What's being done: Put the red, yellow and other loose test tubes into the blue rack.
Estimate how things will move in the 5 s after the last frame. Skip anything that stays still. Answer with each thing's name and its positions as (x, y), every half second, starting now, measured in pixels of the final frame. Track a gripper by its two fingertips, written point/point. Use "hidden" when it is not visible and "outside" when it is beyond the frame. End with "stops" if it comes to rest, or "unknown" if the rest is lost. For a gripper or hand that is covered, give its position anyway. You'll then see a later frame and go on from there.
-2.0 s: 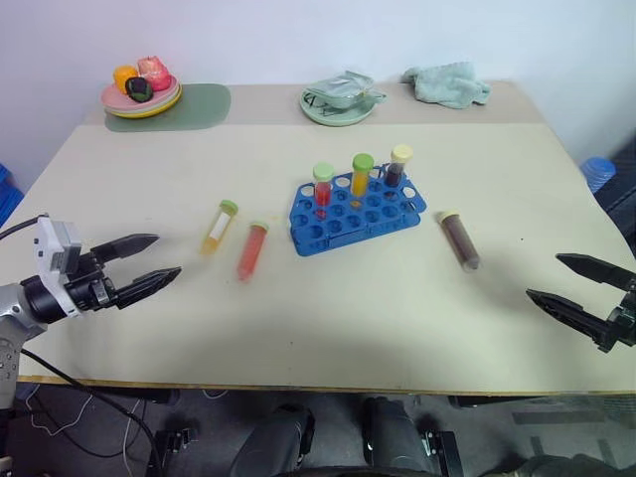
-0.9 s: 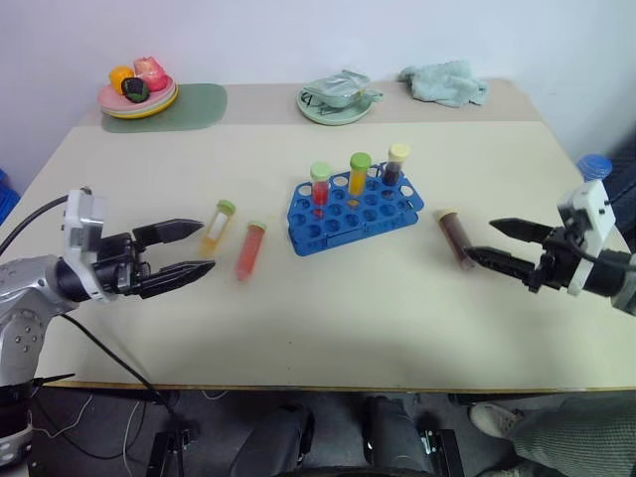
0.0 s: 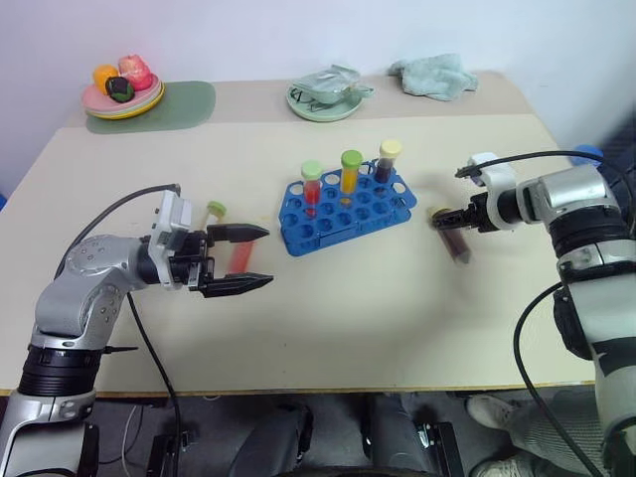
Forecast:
brown test tube with cream cap: (450, 235) (462, 217) (401, 200) (417, 156) (396, 163) (384, 168) (373, 174) (373, 184) (378, 185) (384, 185) (387, 184)
yellow test tube with white label: (207, 229) (207, 228) (202, 230) (191, 233) (185, 236) (184, 236) (184, 236) (184, 236) (190, 233) (195, 231) (196, 230)
red test tube with green cap: (240, 252) (240, 251) (234, 253) (224, 257) (219, 258) (218, 259) (218, 259) (218, 259) (224, 256) (229, 253) (230, 252)
left gripper: (269, 233)/(274, 278) (267, 237)/(273, 282) (259, 241)/(268, 283) (255, 245)/(266, 286) (251, 242)/(263, 283) (249, 241)/(263, 281) (247, 240)/(262, 279) (213, 202)/(243, 223) (207, 209)/(239, 216) (191, 204)/(204, 207) (197, 211)/(208, 216)
right gripper: (440, 217)/(433, 224) (446, 206)/(437, 212) (404, 177)/(386, 189) (434, 138)/(409, 137) (414, 144)/(390, 143) (401, 151)/(377, 150) (388, 158)/(365, 157) (398, 137)/(357, 155) (424, 147)/(384, 188) (403, 182)/(378, 236) (391, 204)/(374, 261)

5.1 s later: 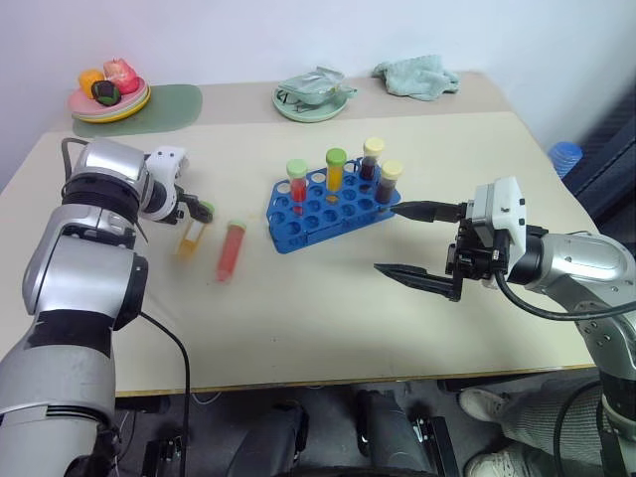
yellow test tube with white label: (196, 230) (197, 229) (199, 227) (218, 202) (311, 179) (337, 184) (363, 189) (359, 199) (358, 198) (356, 198) (353, 197)
red test tube with green cap: (231, 251) (231, 251) (229, 252) (226, 253) (242, 248) stops
left gripper: (200, 214)/(212, 220) (201, 215)/(215, 218) (202, 208)/(211, 211) (223, 181)/(231, 187) (310, 153)/(323, 164) (336, 162)/(348, 172) (362, 171)/(374, 181) (332, 161)/(365, 181) (231, 143)/(268, 144) (225, 201)/(251, 206) (227, 223)/(261, 228)
right gripper: (390, 208)/(374, 265) (389, 207)/(373, 264) (387, 204)/(371, 262) (383, 201)/(368, 257) (407, 203)/(382, 251) (427, 217)/(396, 259) (447, 231)/(410, 266) (455, 244)/(419, 279) (435, 231)/(404, 269) (427, 236)/(399, 276) (431, 243)/(402, 285)

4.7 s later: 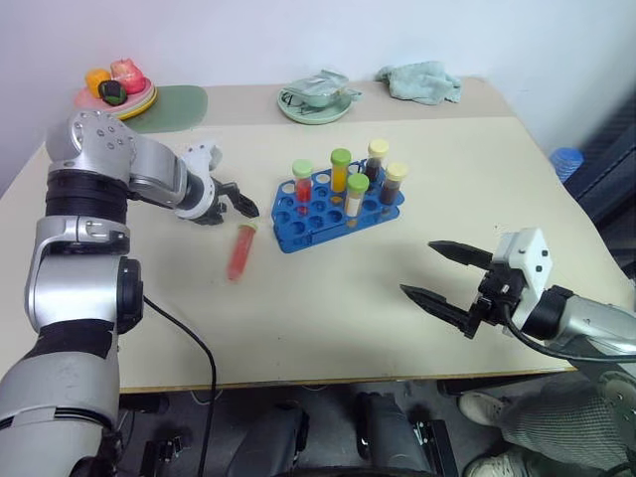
red test tube with green cap: (241, 250) (238, 251) (233, 238) (253, 211) (306, 192) (326, 191) (325, 193) (324, 193) (323, 195) stops
left gripper: (227, 209)/(258, 215) (227, 232)/(263, 237) (229, 229)/(253, 234) (254, 201)/(266, 210) (304, 179)/(319, 194) (323, 177)/(338, 192) (322, 180)/(337, 194) (321, 180)/(335, 194) (320, 183)/(335, 196) stops
right gripper: (427, 243)/(399, 285) (433, 243)/(404, 284) (438, 243)/(408, 285) (437, 241)/(407, 283) (434, 239)/(404, 280) (444, 249)/(409, 287) (446, 250)/(412, 289) (445, 249)/(412, 288) stops

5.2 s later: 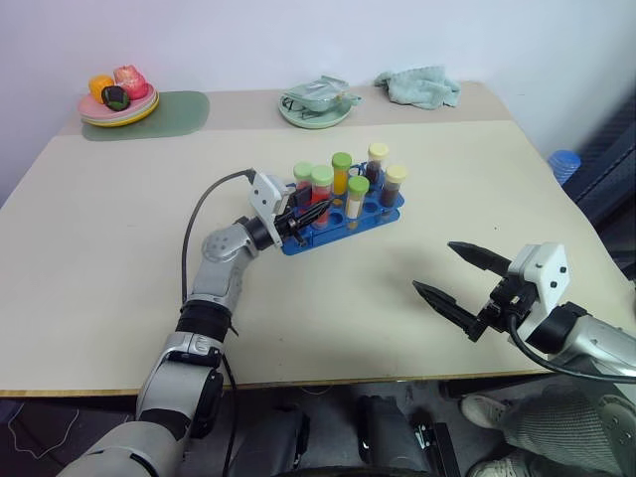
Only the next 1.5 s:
red test tube with green cap: (321, 199) (317, 200) (317, 214) (317, 215)
left gripper: (318, 186)/(333, 200) (314, 187)/(330, 201) (315, 208)/(330, 221) (313, 187)/(343, 220)

